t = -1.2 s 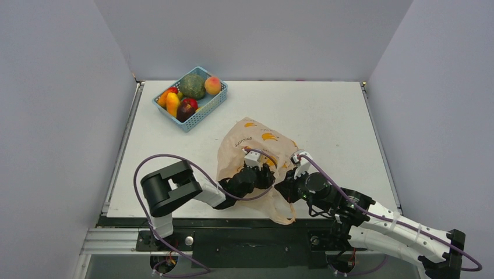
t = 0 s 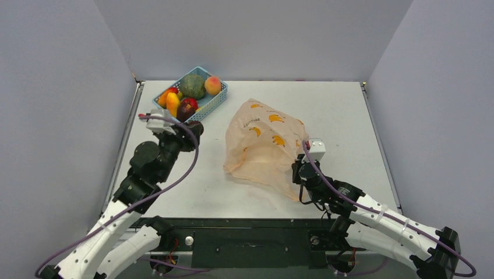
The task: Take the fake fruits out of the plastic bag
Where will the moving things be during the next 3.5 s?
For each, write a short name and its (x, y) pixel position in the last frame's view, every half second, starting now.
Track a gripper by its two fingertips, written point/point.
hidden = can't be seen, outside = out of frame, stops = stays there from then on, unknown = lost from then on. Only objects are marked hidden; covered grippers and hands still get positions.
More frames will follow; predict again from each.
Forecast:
peach plastic bag with banana print: (266, 148) (268, 149) (269, 149) (269, 149) (282, 148) (314, 150) (331, 155) (338, 156)
small dark round fake fruit: (196, 128) hidden hidden (202, 100) stops
robot's left gripper: (189, 123)/(200, 123) (191, 100)/(200, 98) (192, 88)/(203, 86) (188, 94)/(203, 90) (196, 134)/(207, 130) (187, 151)/(200, 150) (180, 145)/(195, 146) (140, 134)/(163, 137)
robot's right gripper: (293, 165)/(295, 165) (294, 166)/(295, 166) (295, 167)/(296, 167) (294, 168)/(295, 168) (307, 162)/(309, 162) (353, 149)/(358, 153) (353, 145)/(376, 156) (380, 145)/(406, 156)

